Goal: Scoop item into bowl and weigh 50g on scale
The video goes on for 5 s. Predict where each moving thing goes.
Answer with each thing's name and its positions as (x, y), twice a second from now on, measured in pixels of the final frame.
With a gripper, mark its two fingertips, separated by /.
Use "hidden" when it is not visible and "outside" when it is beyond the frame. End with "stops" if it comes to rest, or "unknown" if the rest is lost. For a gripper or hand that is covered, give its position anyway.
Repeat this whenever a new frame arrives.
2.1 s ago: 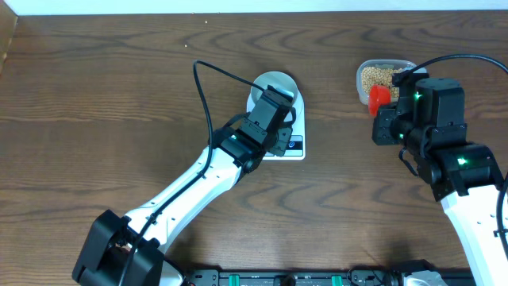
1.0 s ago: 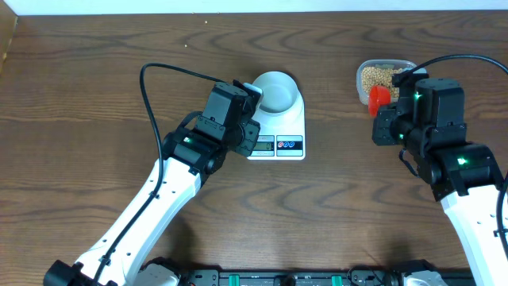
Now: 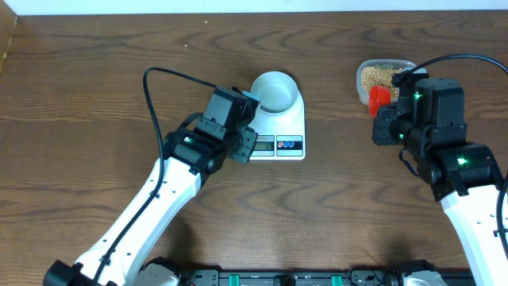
red scoop: (382, 102) (382, 102) (382, 102) (382, 102) (381, 103) (379, 105) (385, 85) (394, 62) (399, 66) (404, 71) (400, 74)
robot's left gripper: (241, 132)/(248, 135) (246, 132)/(255, 137) (241, 132)/(260, 143) (238, 132)/(262, 146) (232, 129)/(267, 149) stops
robot's right gripper: (381, 109)/(381, 109) (381, 108)/(381, 108) (381, 109)/(381, 109) (381, 109)/(381, 109) (381, 110)/(381, 110) (376, 118)/(376, 118) (391, 87)/(391, 87) (398, 59)/(398, 59) (421, 57)/(421, 57) (409, 71)/(409, 71) (407, 77)/(407, 77)

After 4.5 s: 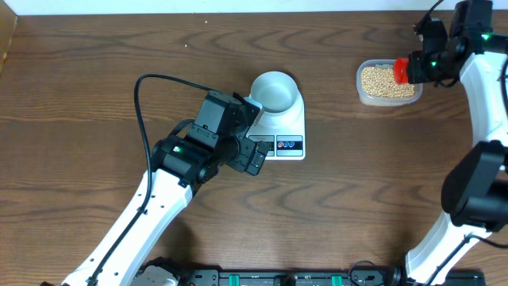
red scoop: (404, 71) (400, 74) (396, 78) (392, 81) (389, 81) (386, 81) (386, 82) (385, 81) (391, 81) (397, 77) (407, 71)
robot's right gripper: (409, 71)/(409, 71) (407, 77)/(407, 77) (399, 80)/(399, 80) (391, 85)/(391, 85) (386, 84)/(386, 84) (391, 88)/(391, 88) (391, 88)/(391, 88) (392, 86)/(392, 86) (405, 87)/(405, 87) (410, 84)/(410, 84) (424, 82)/(424, 82)

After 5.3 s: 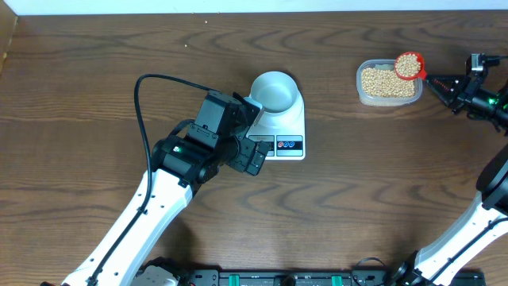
red scoop: (411, 67) (410, 77) (402, 76) (365, 68) (319, 58) (287, 72) (281, 80) (282, 84) (283, 87) (285, 83) (287, 80)
robot's right gripper: (427, 78)/(427, 78) (425, 86)/(425, 86) (414, 84)/(414, 84) (378, 77)/(378, 77) (337, 60)/(337, 60) (302, 75)/(302, 75) (296, 84)/(296, 84) (291, 89)/(291, 89) (291, 90)/(291, 90) (292, 86)/(292, 86) (294, 86)/(294, 86)

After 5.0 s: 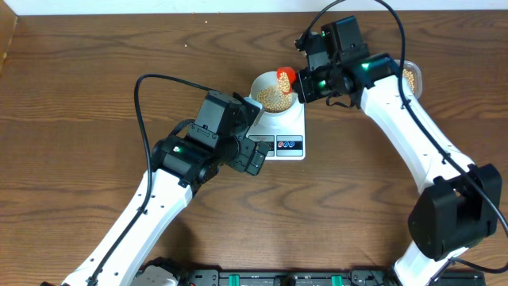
red scoop: (287, 80) (285, 83) (285, 83) (285, 83) (285, 83) (285, 83) (284, 83) (284, 84) (285, 88) (288, 93) (289, 78)
robot's right gripper: (294, 86)/(294, 86) (291, 88)/(291, 88) (293, 87)/(293, 87) (293, 87)/(293, 87) (293, 87)/(293, 87) (293, 87)/(293, 87) (293, 87)/(293, 87) (292, 88)/(292, 88) (296, 100)/(296, 100) (296, 95)/(296, 95) (296, 81)/(296, 81)

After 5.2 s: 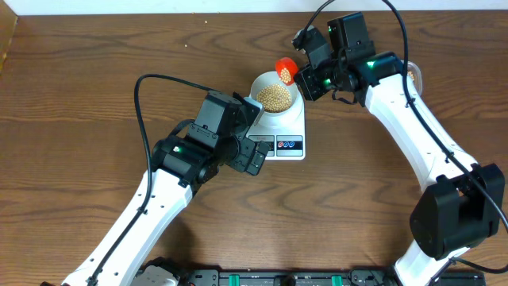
red scoop: (289, 71) (288, 70) (288, 68) (287, 67) (285, 67) (284, 64) (300, 54) (380, 50) (403, 68) (388, 76) (379, 79)
robot's right gripper: (297, 78)/(297, 78) (297, 78)/(297, 78) (296, 74)/(296, 74) (296, 74)/(296, 74) (296, 74)/(296, 74) (296, 74)/(296, 74) (303, 60)/(303, 60) (391, 64)/(391, 64) (409, 72)/(409, 72) (391, 80)/(391, 80) (378, 83)/(378, 83)

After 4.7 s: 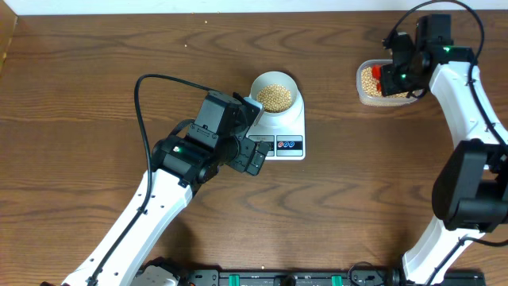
red scoop: (380, 79) (378, 79) (380, 76) (384, 69) (344, 66) (304, 64) (282, 71) (282, 76) (282, 81) stops
robot's right gripper: (381, 83)/(381, 83) (382, 83)/(382, 83) (385, 80)/(385, 80) (392, 74)/(392, 74) (370, 65)/(370, 65) (318, 68)/(318, 68) (296, 76)/(296, 76) (292, 82)/(292, 82) (296, 86)/(296, 86) stops

